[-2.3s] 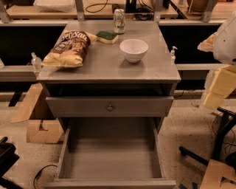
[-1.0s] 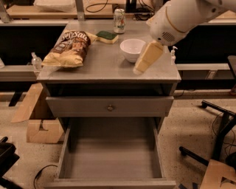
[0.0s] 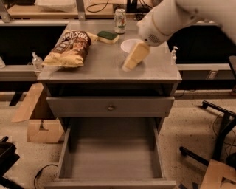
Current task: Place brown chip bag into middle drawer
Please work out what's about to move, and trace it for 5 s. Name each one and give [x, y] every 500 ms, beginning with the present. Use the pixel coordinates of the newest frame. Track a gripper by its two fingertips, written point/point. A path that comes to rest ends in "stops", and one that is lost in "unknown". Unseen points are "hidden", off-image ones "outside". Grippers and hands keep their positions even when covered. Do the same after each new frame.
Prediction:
robot gripper: [125, 69]/[138, 27] [109, 64]/[122, 28] [93, 58]/[105, 29] [87, 58]/[96, 29] [85, 58]/[94, 29] [76, 54]/[83, 27] [72, 49]/[80, 23] [70, 50]/[78, 24] [62, 55]/[70, 28] [61, 65]/[68, 37] [63, 68]/[68, 45]

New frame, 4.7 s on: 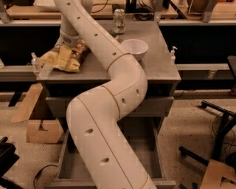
brown chip bag: [69, 53] [69, 53] [69, 53] [69, 53] [69, 53] [69, 53] [69, 53] [69, 53] [74, 45] [79, 37] [78, 39]
robot gripper: [61, 69]/[68, 40] [64, 68]/[68, 47] [64, 68]/[68, 52] [64, 67]/[68, 54] [64, 67]/[67, 55] [64, 66]/[67, 56] [64, 66]/[67, 56] [64, 66]/[67, 56] [69, 52]/[72, 44] [73, 39]/[76, 32] [73, 40]/[76, 33]

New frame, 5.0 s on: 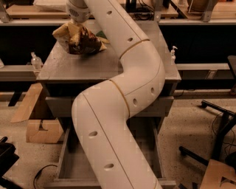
brown chip bag: [78, 39] [78, 38] [78, 39] [77, 36] [77, 28] [74, 20] [74, 21] [73, 23] [68, 26] [64, 30] [62, 28]
robot gripper: [73, 40]/[76, 33] [72, 40]/[75, 34] [72, 40]/[74, 34] [71, 36]/[74, 30] [69, 25]/[72, 20] [66, 15]/[69, 10] [65, 14]/[68, 9] [63, 10]/[66, 5] [61, 7]/[64, 3] [60, 4]/[61, 1] outside

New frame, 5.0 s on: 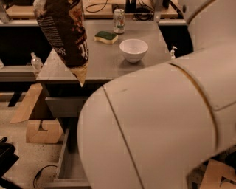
brown chip bag: [62, 28] [59, 18] [62, 18] [73, 24] [81, 37] [89, 51] [96, 66] [89, 86] [88, 109] [98, 132] [99, 137]
robot gripper: outside outside outside outside outside outside [106, 34]/[111, 41] [97, 59]/[101, 65] [95, 90]/[98, 95] [104, 116]/[106, 120] [105, 123]/[107, 126]

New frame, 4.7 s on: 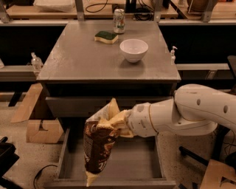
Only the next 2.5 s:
brown chip bag: [101, 140] [99, 136] [96, 132] [96, 130] [99, 134] [102, 136]
robot gripper: [107, 124]/[109, 128] [104, 122]/[107, 126] [102, 120]/[104, 123] [101, 120]/[104, 123] [105, 124]/[107, 127] [107, 127]/[109, 130]

